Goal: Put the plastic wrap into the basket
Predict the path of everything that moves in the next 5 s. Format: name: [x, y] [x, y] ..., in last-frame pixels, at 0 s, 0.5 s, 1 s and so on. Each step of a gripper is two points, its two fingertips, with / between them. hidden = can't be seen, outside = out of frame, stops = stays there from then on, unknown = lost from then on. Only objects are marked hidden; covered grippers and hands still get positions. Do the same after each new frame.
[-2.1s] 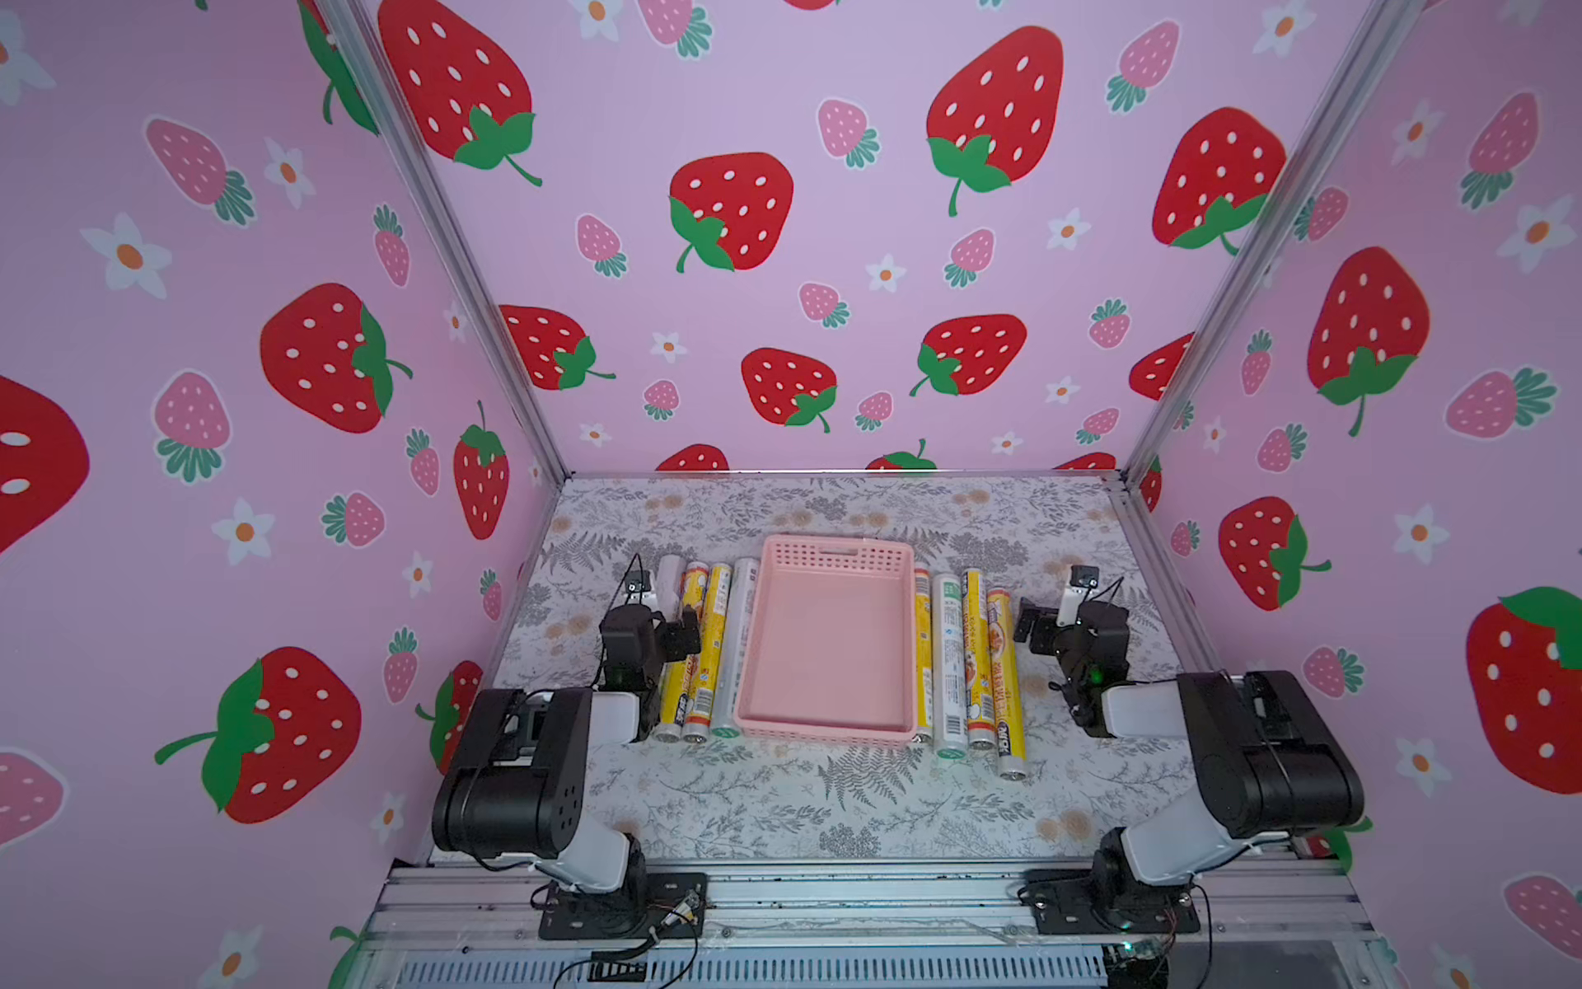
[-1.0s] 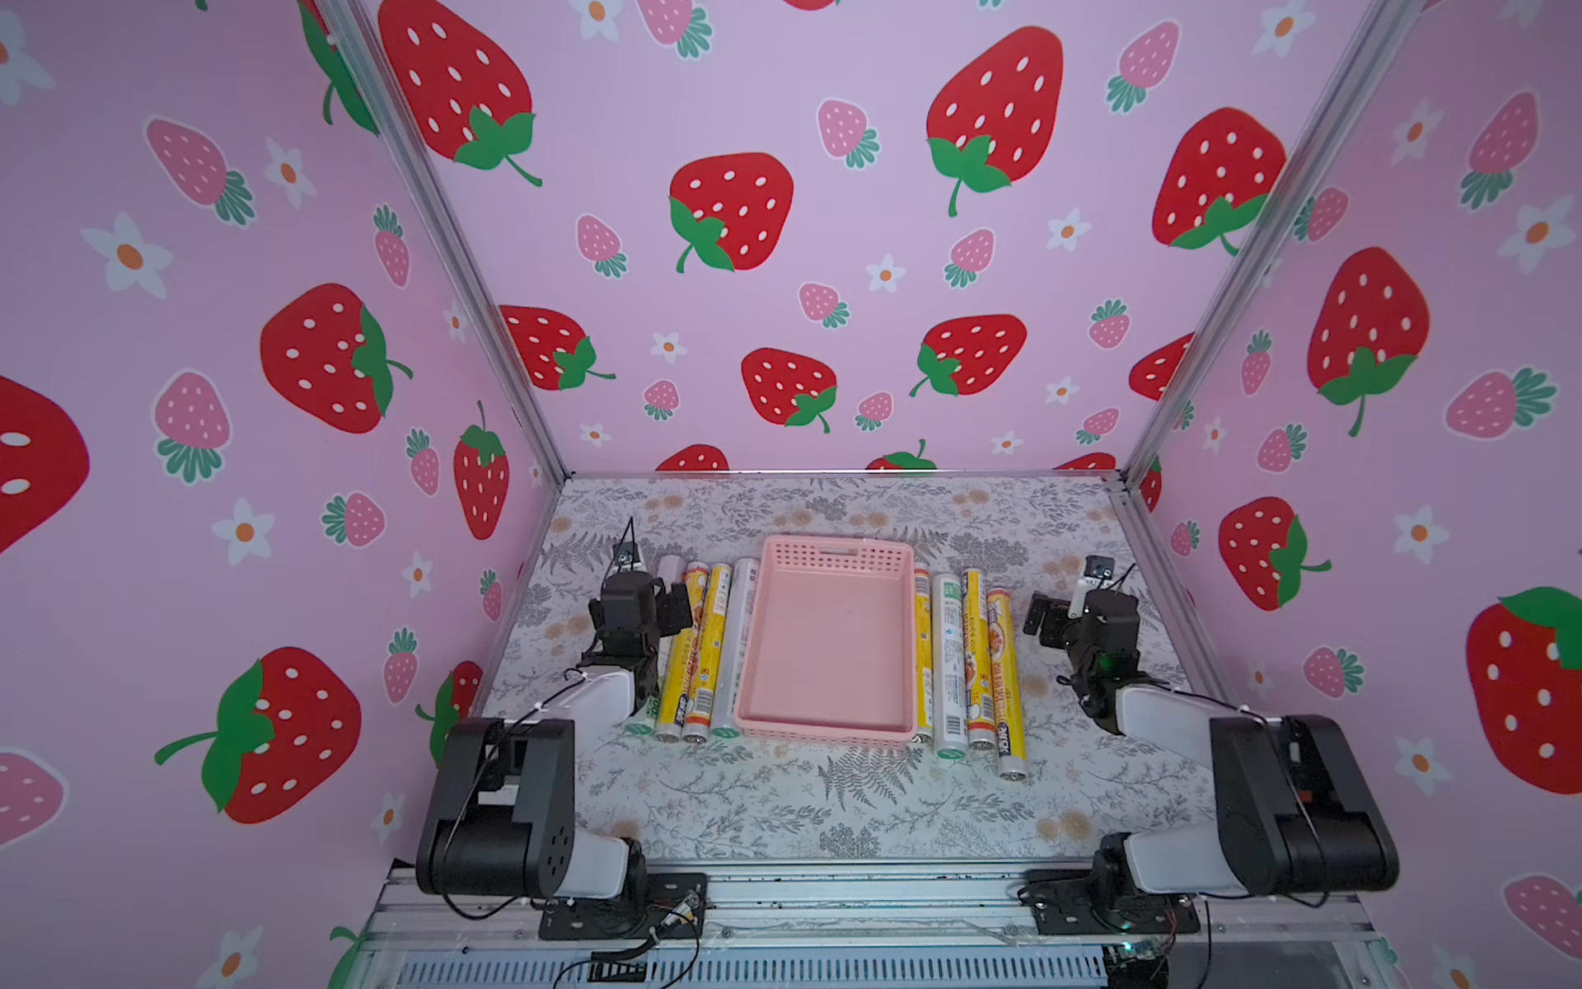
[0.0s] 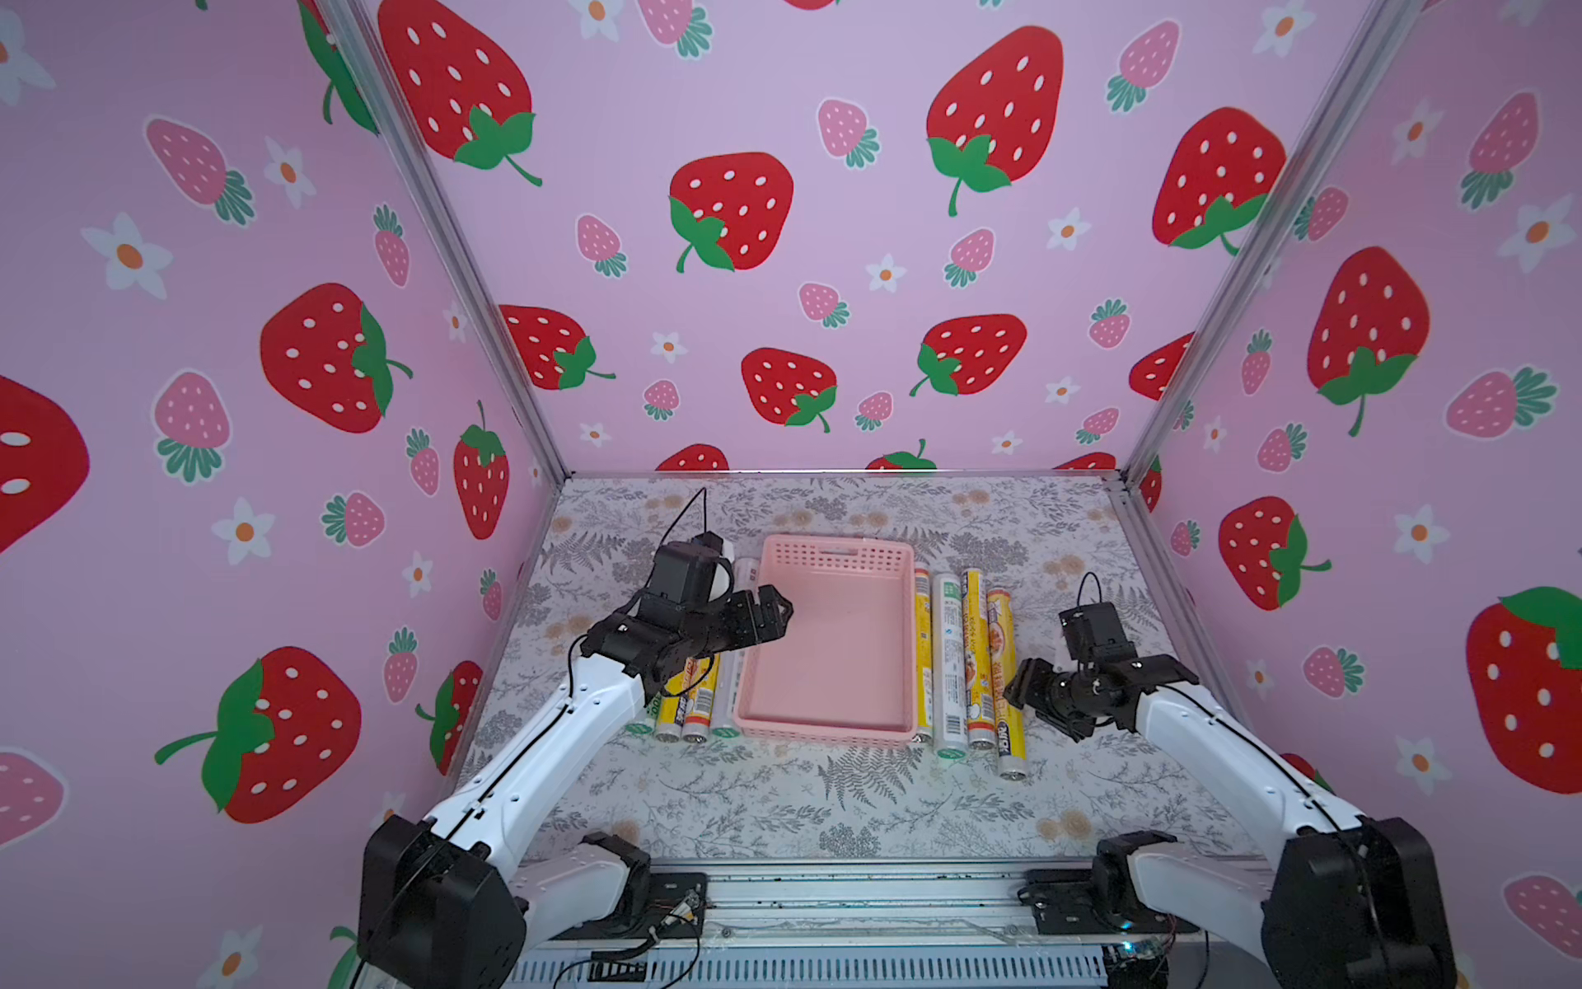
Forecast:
yellow plastic wrap roll: [1006, 682] [1015, 680] [1024, 678] [1046, 662] [1043, 612] [957, 591] [905, 607] [883, 624] [869, 641] [858, 648] [850, 650]
left gripper: [781, 633]/[781, 593] [784, 641]/[783, 600] [788, 649]/[786, 607] [788, 652]/[786, 608] [816, 643]/[814, 596] [838, 643]/[835, 596] [826, 653]/[821, 606] [816, 654]/[811, 607] [808, 653]/[803, 606] [807, 660]/[802, 613] [778, 661]/[771, 617]
right gripper: [1006, 700]/[1021, 663] [1007, 703]/[1020, 664] [1008, 706]/[1019, 665] [1018, 697]/[1030, 657] [1019, 661]/[1031, 622] [939, 650]/[949, 606] [884, 656]/[896, 614] [860, 669]/[871, 628] [845, 682]/[855, 642] [842, 677]/[850, 636] [818, 648]/[823, 606]

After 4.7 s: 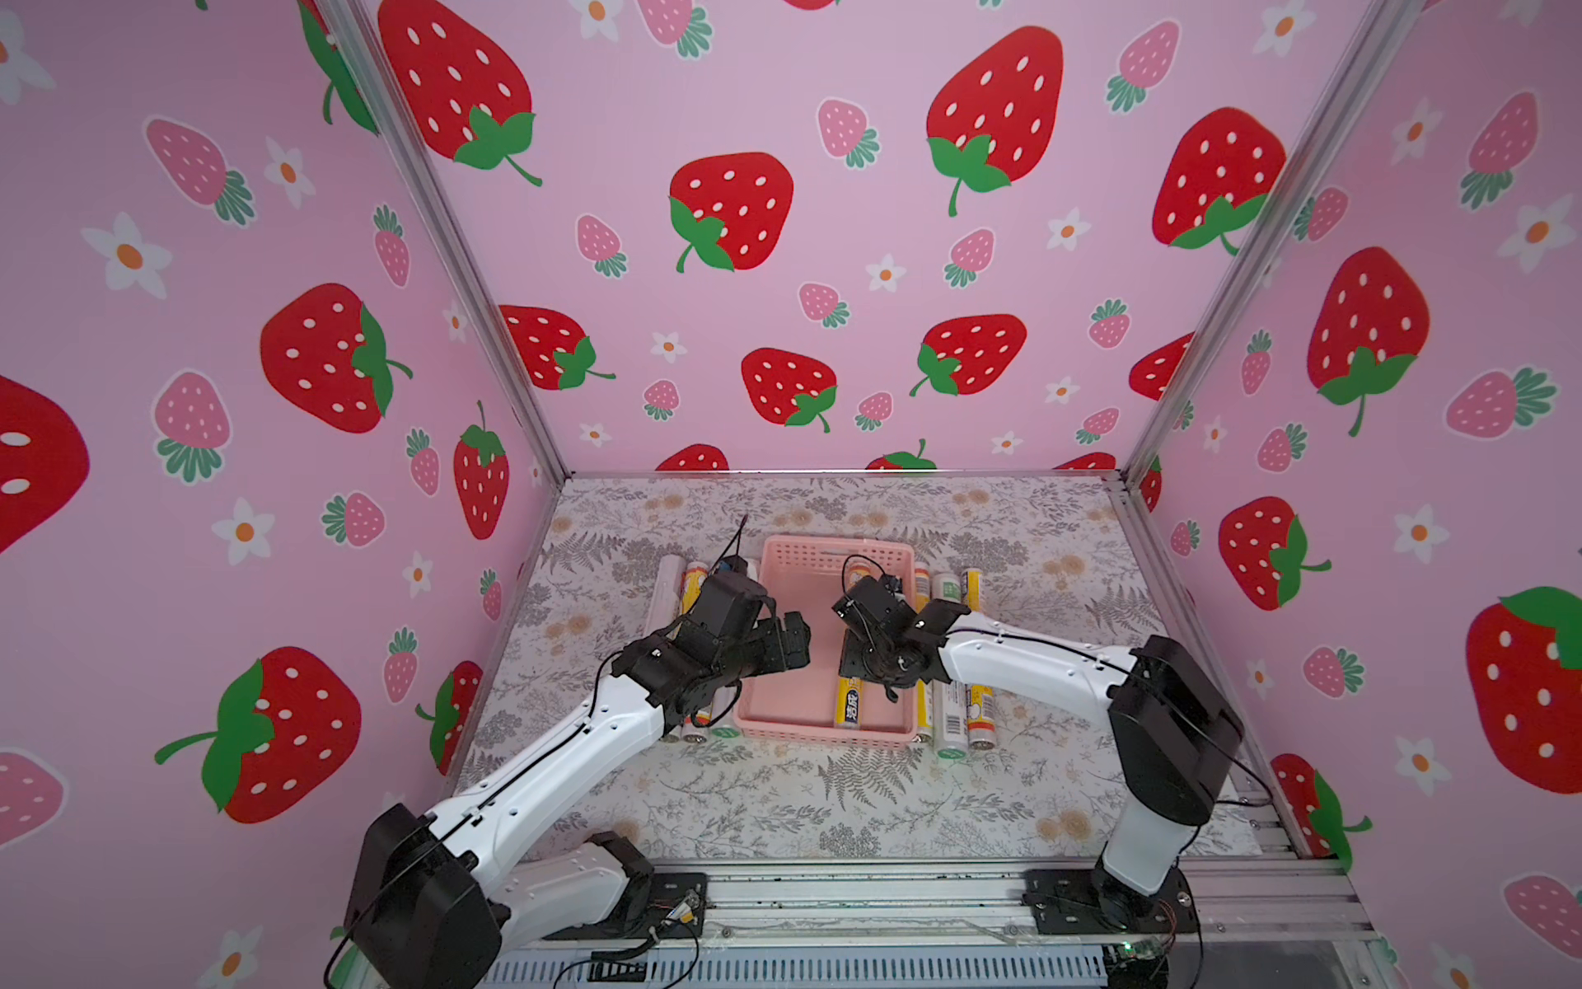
yellow wrap roll with red end: [976, 658] [976, 658] [976, 658] [976, 658] [976, 658] [976, 658] [985, 658] [1000, 659] [988, 654] [930, 639] [882, 629]
left gripper: [806, 663]/[801, 616] [759, 660]/[751, 618] [756, 657]/[746, 616] [775, 659]/[766, 618] [822, 664]/[815, 623] [851, 665]/[843, 626] [853, 664]/[845, 623] [857, 664]/[851, 621] [850, 667]/[845, 622] [807, 672]/[800, 626] [784, 678]/[776, 631]
right gripper: [840, 675]/[848, 633] [803, 630]/[806, 588] [820, 641]/[824, 599] [852, 632]/[857, 589] [930, 656]/[938, 610] [974, 686]/[981, 642] [972, 690]/[979, 648] [979, 694]/[990, 653] [965, 687]/[978, 647] [911, 674]/[925, 633] [863, 669]/[875, 627]

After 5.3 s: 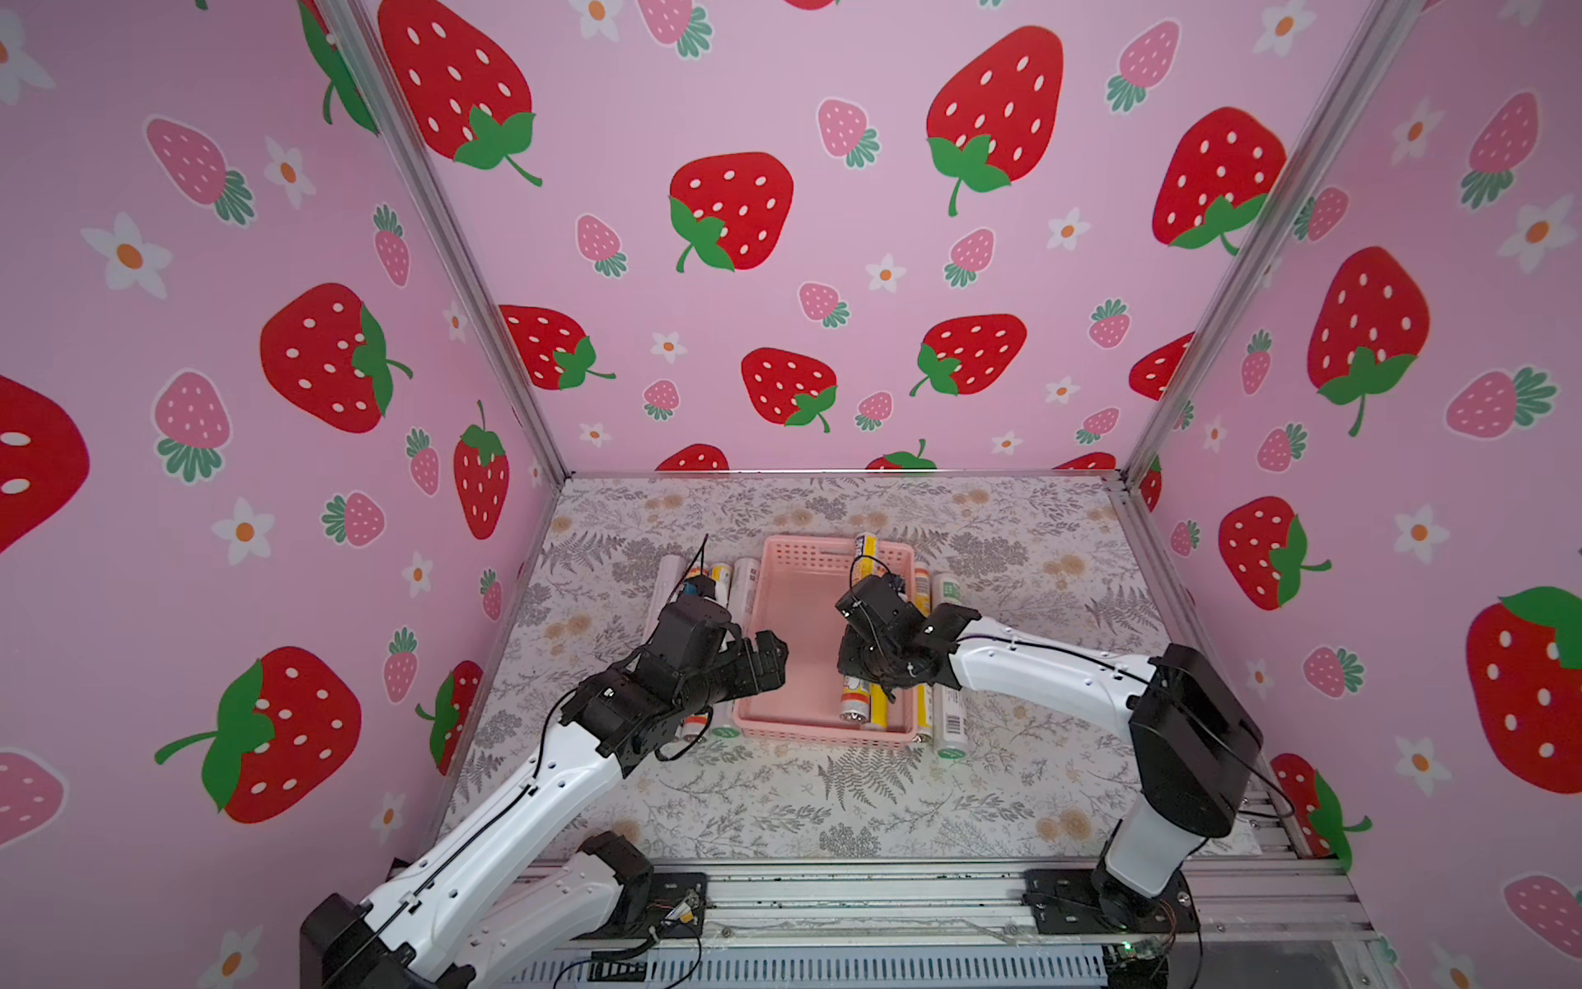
left gripper: [784, 682]/[776, 635] [784, 685]/[779, 638] [784, 685]/[779, 638] [784, 686]/[779, 639] [785, 688]/[781, 641] [779, 695]/[774, 648] [766, 700]/[759, 651] [766, 702]/[759, 655] [822, 673]/[817, 628] [856, 656]/[852, 614] [875, 652]/[872, 610]
right gripper: [840, 670]/[850, 628] [833, 677]/[843, 638] [825, 683]/[835, 644] [822, 689]/[829, 648] [822, 689]/[827, 647] [841, 674]/[846, 629] [909, 704]/[914, 657] [921, 716]/[926, 669] [953, 702]/[960, 653] [969, 699]/[980, 653] [972, 708]/[984, 664]

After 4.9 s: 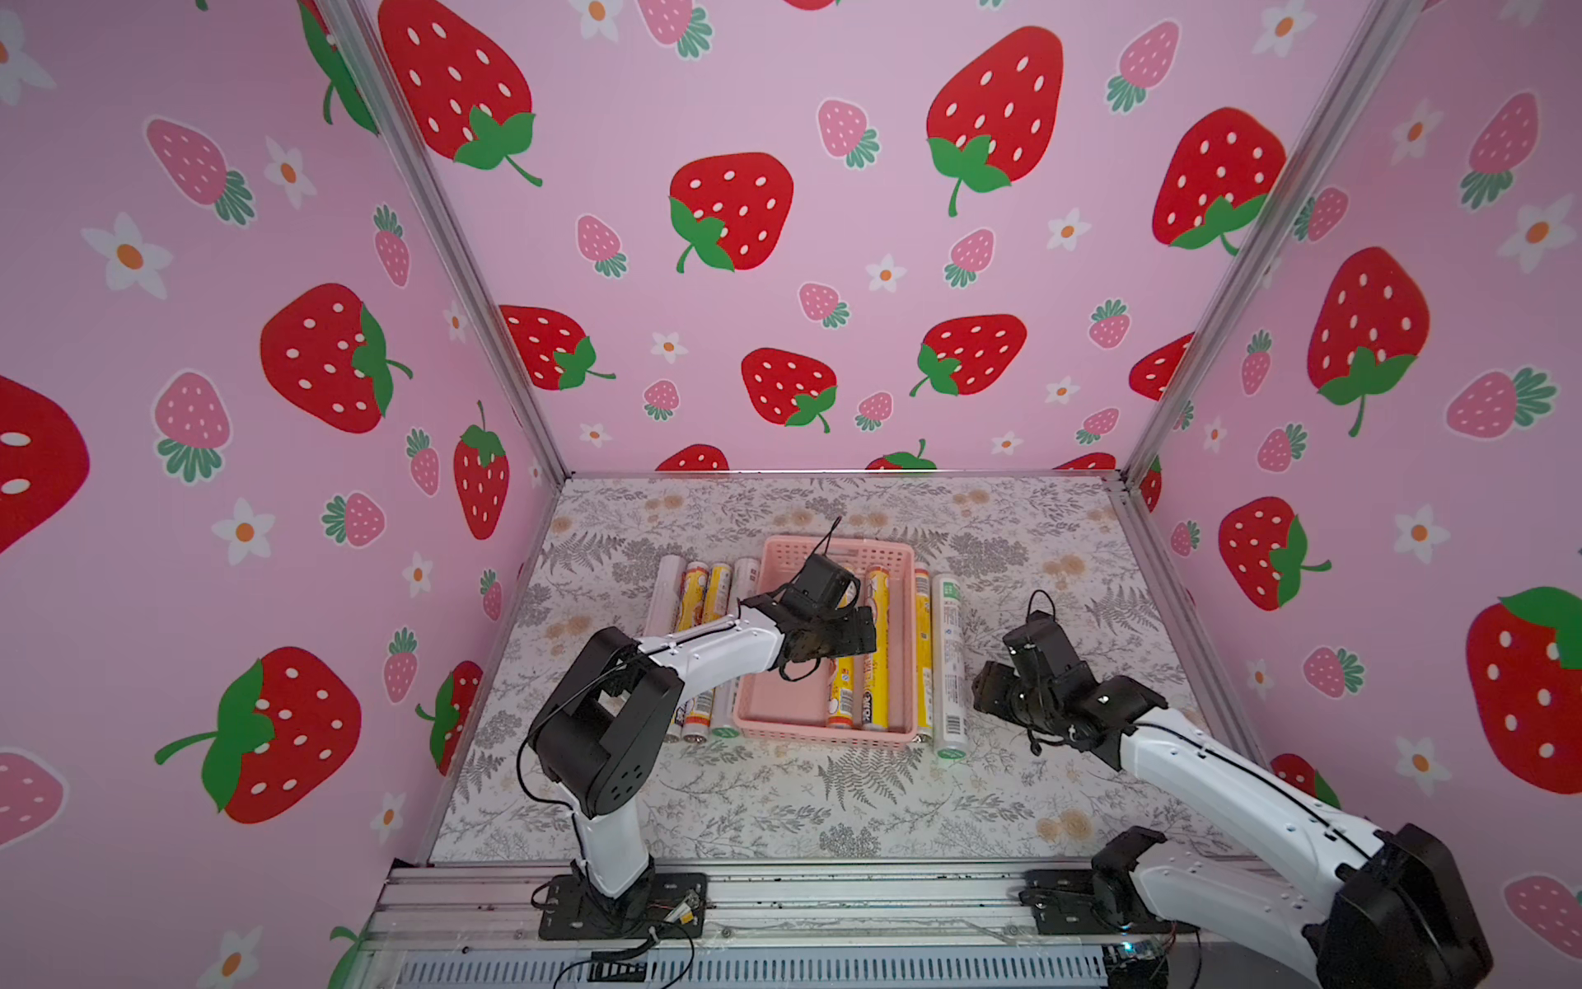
white and green wrap roll: [949, 665] [949, 665] [949, 665] [950, 657] [967, 658] [990, 656] [953, 614] [860, 633] [842, 638] [827, 642] [824, 645]
left gripper: [873, 650]/[870, 608] [887, 663]/[885, 623] [875, 658]/[873, 616] [845, 661]/[842, 612] [818, 675]/[813, 626] [800, 672]/[795, 623] [795, 658]/[789, 612] [761, 668]/[754, 623] [757, 683]/[751, 640] [754, 697]/[747, 654] [752, 704]/[745, 659]
right gripper: [974, 707]/[986, 663] [962, 712]/[969, 670] [949, 695]/[957, 653] [940, 685]/[950, 644] [950, 690]/[960, 650] [972, 688]/[983, 646] [940, 646]/[950, 604] [845, 663]/[855, 621] [818, 672]/[817, 631] [798, 679]/[790, 641] [792, 686]/[783, 649]

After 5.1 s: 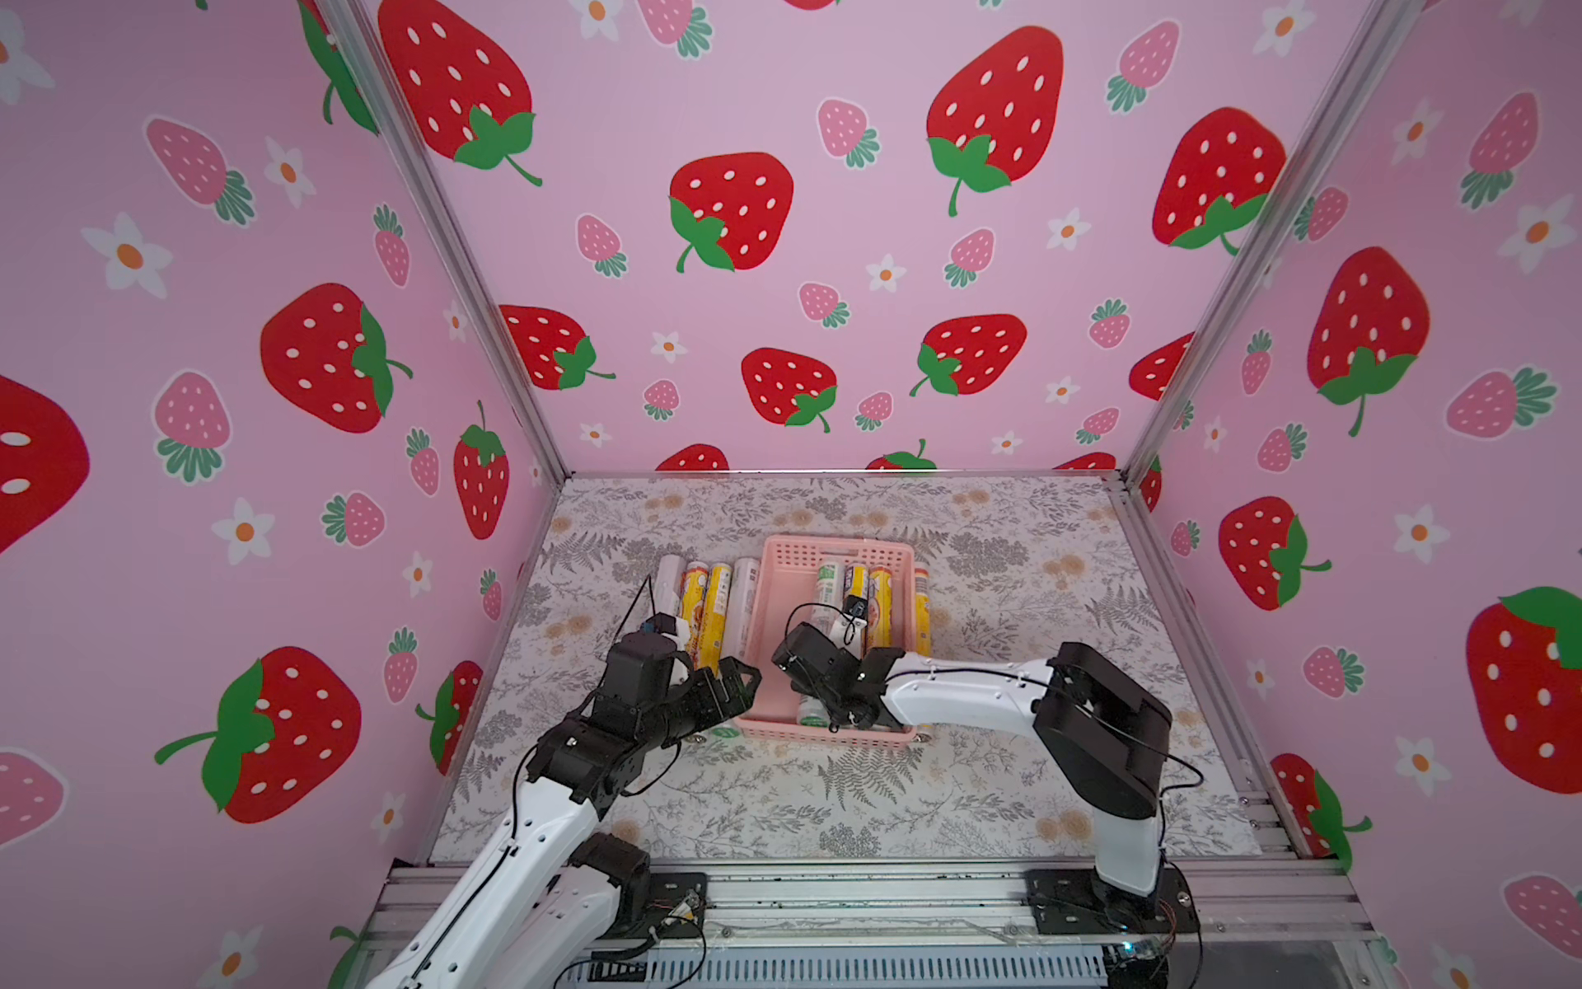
white and green wrap roll: [823, 645] [803, 640] [779, 640] stops
yellow wrap roll with orange band: [922, 655] [922, 655] [922, 655] [922, 655] [922, 655] [922, 655] [924, 654] [940, 652] [965, 653] [977, 648] [989, 621]
left gripper: [751, 705]/[744, 660] [747, 702]/[739, 658] [733, 691]/[725, 646] [746, 687]/[737, 644] [766, 685]/[759, 642] [772, 679]/[764, 635] [774, 675]/[764, 632] [776, 675]/[767, 630] [778, 674]/[771, 630] [780, 669]/[774, 626] [786, 649]/[782, 605]
right gripper: [791, 687]/[781, 650] [788, 677]/[784, 640] [774, 673]/[773, 628] [813, 662]/[816, 614] [886, 654]/[893, 608] [924, 671]/[931, 627] [921, 676]/[931, 634] [930, 684]/[942, 643] [948, 690]/[956, 648] [957, 686]/[963, 644] [966, 664]/[973, 621]

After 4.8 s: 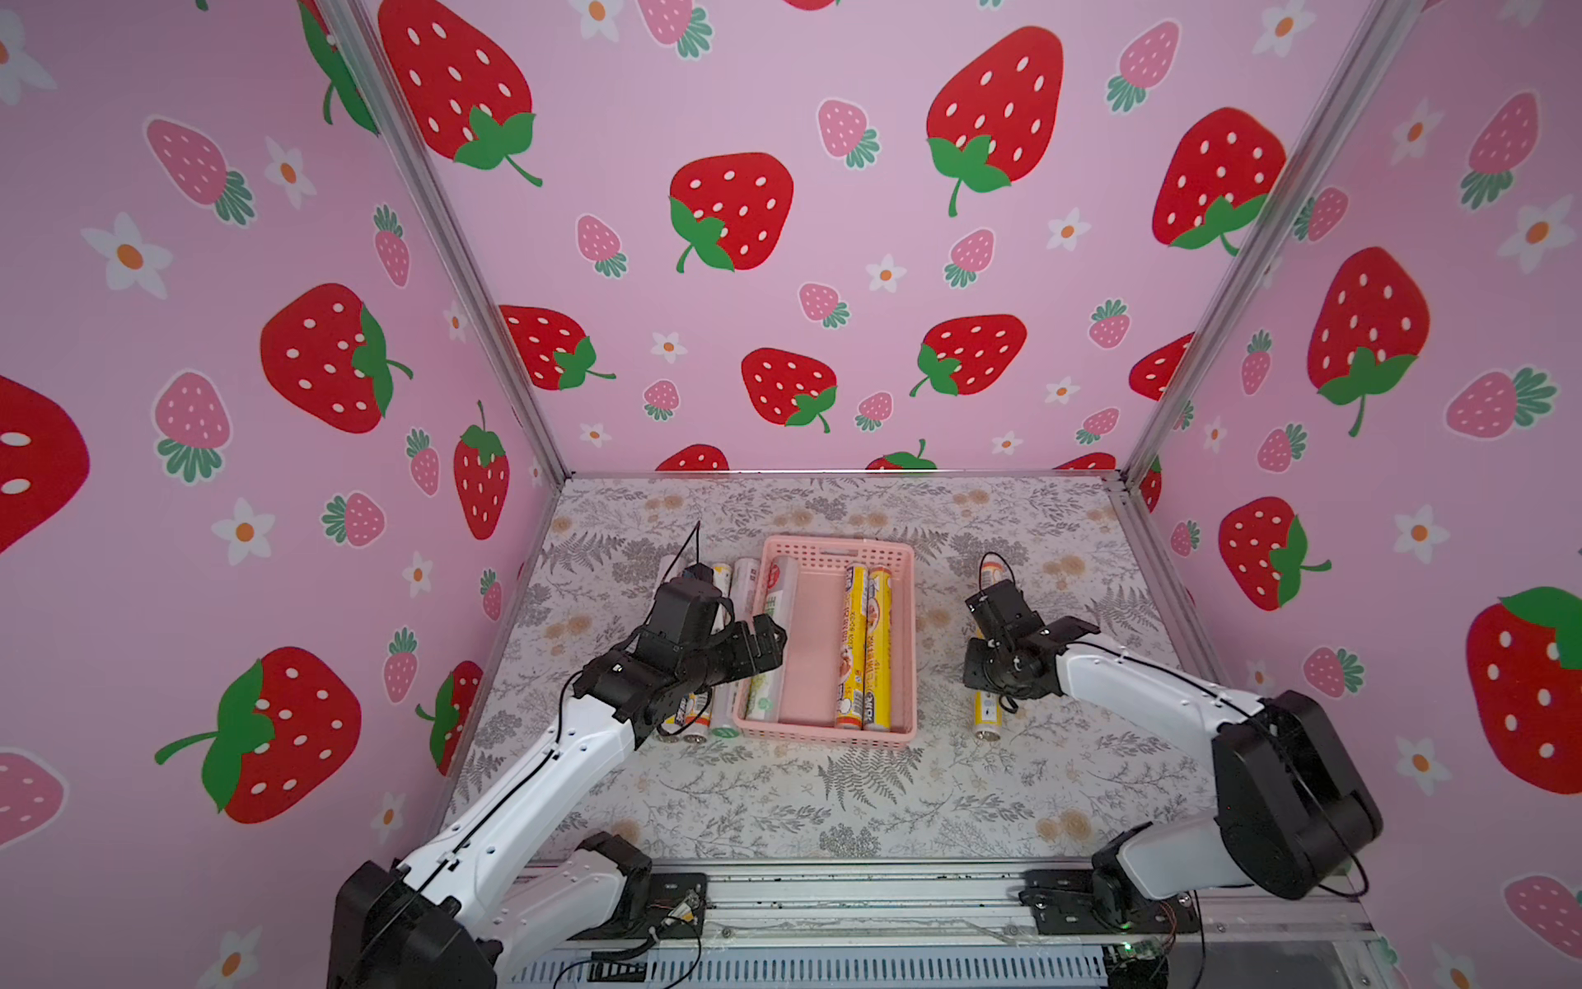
yellow wrap roll with orange band: [989, 643] [989, 576] [905, 600] [853, 616] [830, 636] [823, 643] [815, 643] stops
left gripper: [779, 663]/[774, 618] [801, 623]/[798, 579] [780, 647]/[778, 603] [774, 662]/[771, 617] [773, 665]/[771, 621] [768, 668]/[761, 623] [763, 670]/[756, 626] [751, 670]/[741, 628] [713, 672]/[697, 630] [685, 663]/[665, 621] [667, 658]/[650, 618]
right gripper: [966, 682]/[972, 640] [966, 626]/[976, 584] [881, 646]/[891, 602] [826, 659]/[835, 616] [803, 675]/[807, 633] [796, 683]/[795, 638] [790, 685]/[788, 638] [784, 687]/[787, 638] [793, 673]/[798, 631] [858, 645]/[865, 601] [900, 665]/[905, 618]

